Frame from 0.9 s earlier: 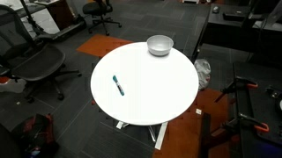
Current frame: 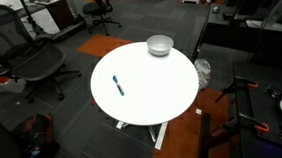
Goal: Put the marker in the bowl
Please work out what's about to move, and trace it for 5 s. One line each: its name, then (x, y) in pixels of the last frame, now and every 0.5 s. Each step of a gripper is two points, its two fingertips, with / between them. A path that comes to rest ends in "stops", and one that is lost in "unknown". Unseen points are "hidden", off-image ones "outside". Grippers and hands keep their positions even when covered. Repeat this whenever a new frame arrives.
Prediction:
gripper: (228, 6)/(231, 25) (186, 21)/(179, 36) (157, 39)/(141, 50) (139, 57)/(122, 67) (130, 65)/(112, 74) (126, 70)/(110, 79) (125, 75)/(109, 83) (125, 77)/(109, 85) (126, 78)/(111, 85) (125, 80)/(112, 86) (121, 82)/(116, 84)

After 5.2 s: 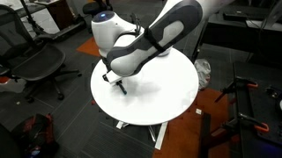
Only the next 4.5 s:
teal marker: (120, 85) (120, 76) (130, 60) (147, 43) (157, 34) (160, 32) (162, 36) (160, 37) (159, 41) (158, 45)
gripper: (120, 82)/(117, 84) (120, 74)/(117, 76) (131, 58)/(128, 59) (147, 41)/(144, 42) (156, 32)/(153, 33) (160, 31)/(158, 32) (162, 35)/(160, 36) (160, 35)/(158, 35) (160, 32)/(151, 35) (161, 31)/(149, 34)

